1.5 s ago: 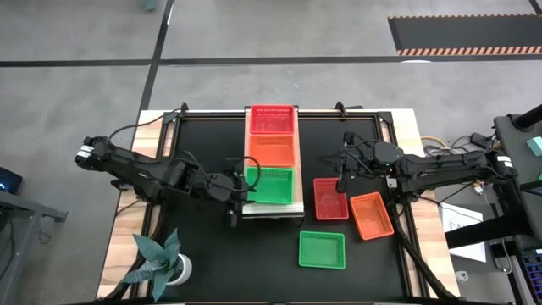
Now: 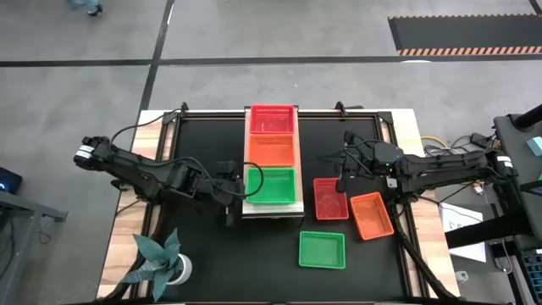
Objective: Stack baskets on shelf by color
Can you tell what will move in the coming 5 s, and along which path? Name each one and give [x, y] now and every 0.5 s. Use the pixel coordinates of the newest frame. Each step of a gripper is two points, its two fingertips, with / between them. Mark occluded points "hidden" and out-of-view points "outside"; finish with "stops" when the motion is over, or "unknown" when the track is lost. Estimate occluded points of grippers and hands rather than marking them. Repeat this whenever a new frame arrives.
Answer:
left gripper: [248, 197]/[248, 194] [248, 197]/[248, 194] [247, 197]/[247, 195] [241, 196]/[241, 193] [240, 193]/[240, 190] [235, 187]/[235, 185] [230, 183]/[230, 181] stops
right gripper: [317, 159]/[317, 157] [317, 159]/[317, 157] [317, 159]/[317, 157] [318, 163]/[318, 160] [318, 182]/[318, 180] [320, 190]/[321, 186] [321, 196]/[325, 187] [318, 201]/[325, 192] [316, 207]/[325, 198] stops

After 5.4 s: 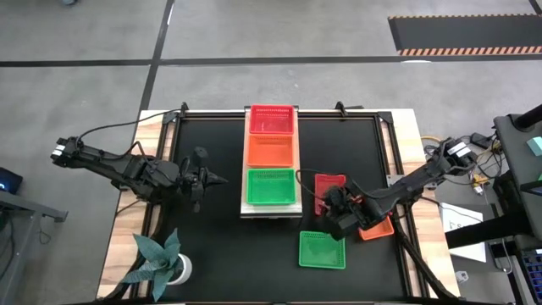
red basket: [330, 195] [331, 194] [331, 194] [330, 189] [328, 179] [330, 162] [324, 141] [308, 122] [286, 111] [273, 108] [272, 110]
left gripper: [229, 182]/[229, 180] [229, 182]/[229, 180] [229, 182]/[229, 180] [229, 182]/[229, 180] [231, 181]/[231, 179] [238, 169]/[238, 166] [244, 150]/[244, 148] [243, 147]/[243, 145] [240, 145]/[240, 142] [235, 143]/[235, 140] [235, 142]/[235, 140]
right gripper: [318, 206]/[327, 197] [317, 202]/[324, 195] [316, 197]/[321, 193] [315, 194]/[319, 190] [317, 185]/[320, 182] [324, 169]/[326, 166] [323, 154]/[324, 152] [308, 139]/[309, 137] [288, 127]/[288, 124] [275, 121]/[275, 119] [273, 122]/[273, 120]

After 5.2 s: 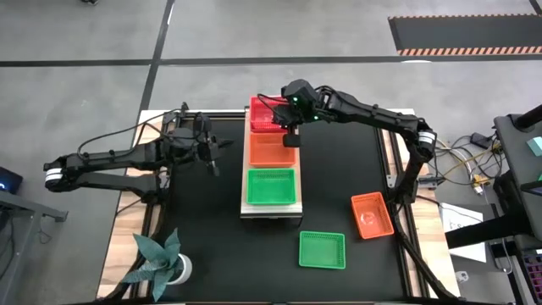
left gripper: [235, 142]/[235, 140] [235, 142]/[235, 140] [237, 143]/[237, 141] [239, 144]/[239, 141] [240, 144]/[240, 141] [241, 143]/[241, 141] [241, 144]/[241, 142] [239, 151]/[239, 148] [240, 158]/[240, 155] stops
right gripper: [273, 124]/[273, 121] [273, 125]/[273, 122] [282, 119]/[283, 112] [291, 113]/[292, 103] [292, 113]/[293, 103] [292, 113]/[294, 103] [294, 121]/[296, 111] [301, 148]/[302, 138] [316, 179]/[320, 169] [336, 203]/[342, 195] [348, 218]/[358, 211]

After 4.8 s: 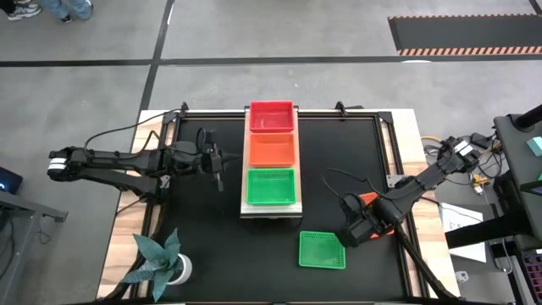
orange basket: [372, 215] [372, 215] [372, 215] [371, 214] [367, 209] [352, 176] [330, 146] [308, 140] [286, 138] [281, 137] [279, 139]
right gripper: [347, 218]/[356, 210] [350, 218]/[360, 211] [353, 217]/[359, 212] [353, 214]/[357, 212] [351, 209]/[354, 207] [340, 184]/[344, 181] [327, 162]/[330, 159] [310, 157]/[312, 155] [292, 157]/[293, 154] [287, 156]/[288, 153] [284, 157]/[285, 154]

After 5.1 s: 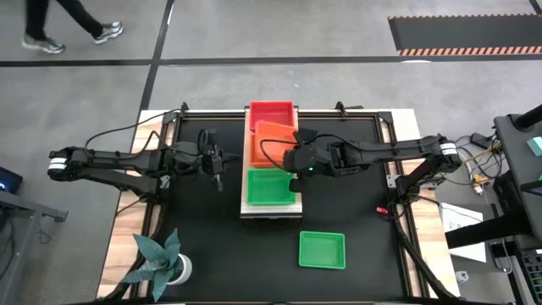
orange basket: [277, 141] [274, 148] stops
right gripper: [283, 158]/[284, 156] [285, 161]/[286, 156] [295, 153]/[296, 146] [293, 150]/[294, 146] [292, 150]/[293, 147] [292, 150]/[293, 147] [289, 150]/[290, 147] [288, 152]/[288, 149] stops

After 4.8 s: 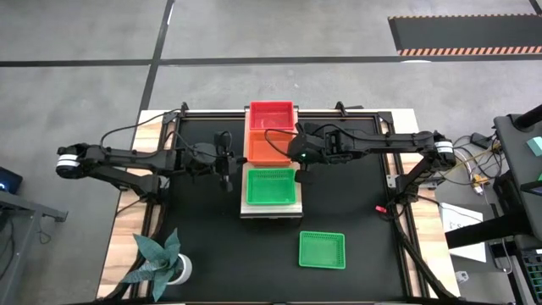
green basket: [322, 250] [322, 250] [322, 250] [322, 250] [322, 250] [322, 250] [322, 250] [322, 250] [322, 250] [329, 239] [336, 219]
left gripper: [248, 161]/[248, 158] [247, 161]/[247, 158] [238, 158]/[238, 156] [230, 164]/[230, 152] [230, 171]/[230, 160] [232, 181]/[233, 173] [238, 181]/[238, 177] stops
right gripper: [287, 155]/[288, 152] [290, 154]/[291, 152] [301, 159]/[302, 155] [314, 198]/[317, 192] [324, 233]/[328, 226] [317, 254]/[322, 246] [317, 266]/[320, 256] [317, 270]/[319, 261] [317, 268]/[319, 263] [323, 257]/[325, 254] [329, 239]/[330, 235]

